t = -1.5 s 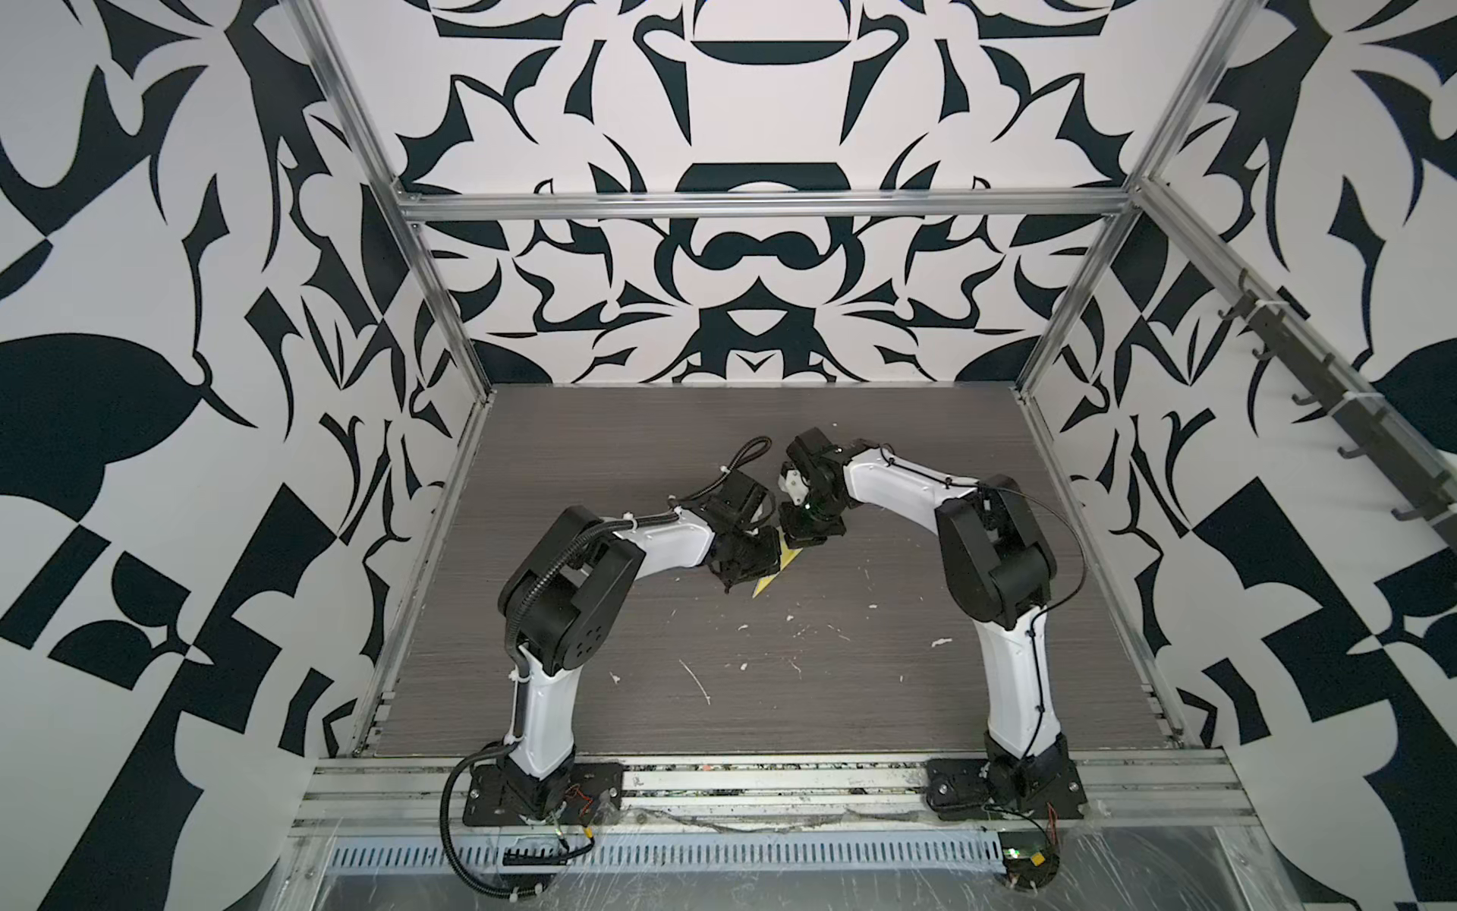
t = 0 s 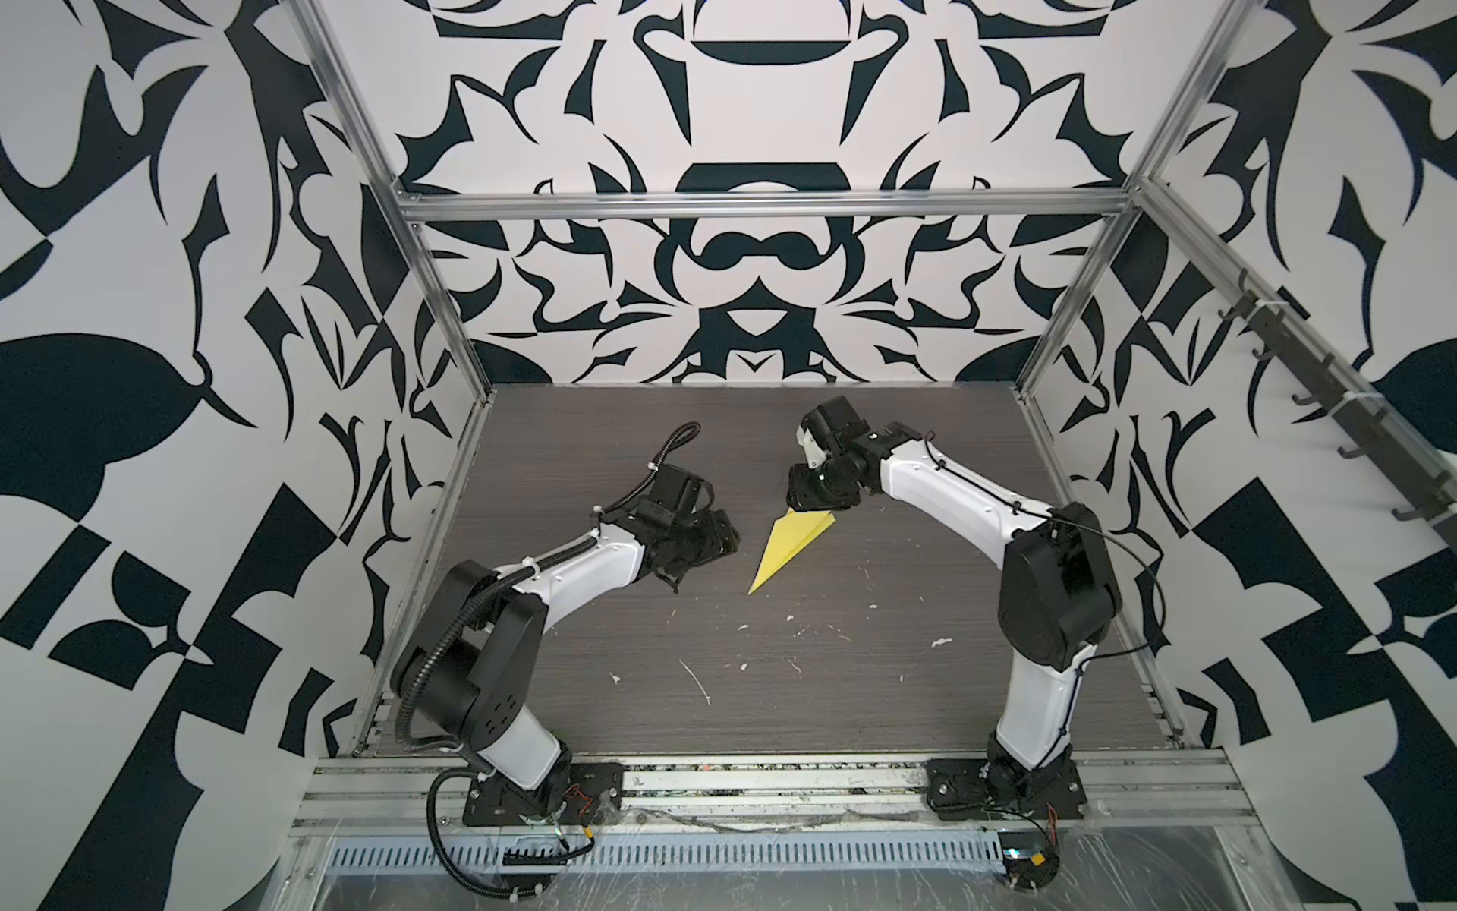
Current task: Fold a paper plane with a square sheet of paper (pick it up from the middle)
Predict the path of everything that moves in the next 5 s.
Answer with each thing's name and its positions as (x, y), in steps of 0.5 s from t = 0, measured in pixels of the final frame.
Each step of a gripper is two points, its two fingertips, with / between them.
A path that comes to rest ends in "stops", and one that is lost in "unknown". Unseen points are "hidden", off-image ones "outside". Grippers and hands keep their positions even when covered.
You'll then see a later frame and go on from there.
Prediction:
yellow paper plane: (788, 542) (788, 542) (788, 546) (793, 545) (760, 539) (728, 552) (734, 558) stops
robot's left gripper: (702, 552)/(737, 537) (633, 559)/(681, 533) (620, 571)/(667, 542) (624, 573)/(671, 545) (624, 565)/(670, 536) (638, 554)/(674, 518) (697, 557)/(726, 527) (722, 544)/(742, 526) (719, 557)/(741, 538) (720, 572)/(745, 553) (722, 573)/(746, 556)
robot's right gripper: (786, 502)/(809, 502) (764, 535)/(793, 530) (777, 529)/(799, 526) (794, 527)/(796, 526) (777, 515)/(777, 515) (730, 535)/(730, 535) (757, 548)/(757, 548) (751, 537)/(751, 537) (751, 537)/(751, 537) (758, 540)/(758, 540) (756, 556)/(765, 558)

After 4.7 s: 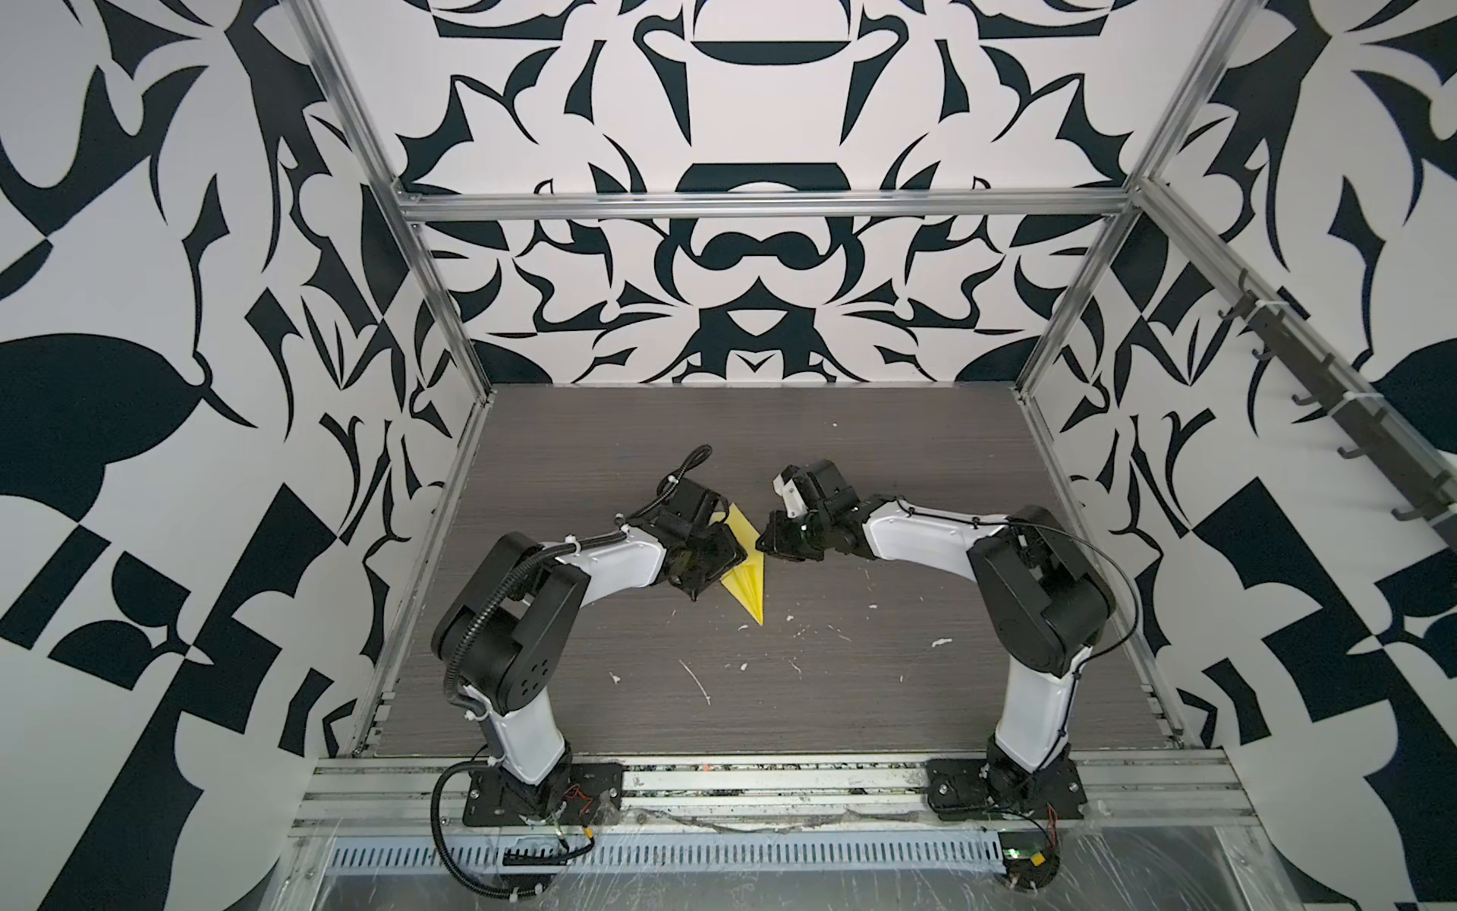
yellow paper plane: (740, 558) (741, 563) (742, 562) (740, 557) (744, 533) (742, 521) stops
robot's left gripper: (722, 573)/(746, 555) (724, 573)/(747, 556) (731, 549)/(744, 541) (730, 548)/(736, 545) (739, 510)/(739, 510) (738, 502)/(744, 502) (732, 494)/(752, 494) (622, 457)/(678, 439) (496, 557)/(553, 527) (505, 543)/(561, 522) (518, 536)/(572, 521)
robot's right gripper: (757, 545)/(761, 546) (753, 555)/(763, 557) (753, 554)/(762, 556) (763, 558)/(773, 560) (821, 523)/(832, 526) (834, 525)/(846, 528) (836, 525)/(856, 530) (907, 461)/(964, 474) (965, 532)/(1025, 547) (935, 520)/(991, 527) (918, 524)/(973, 526)

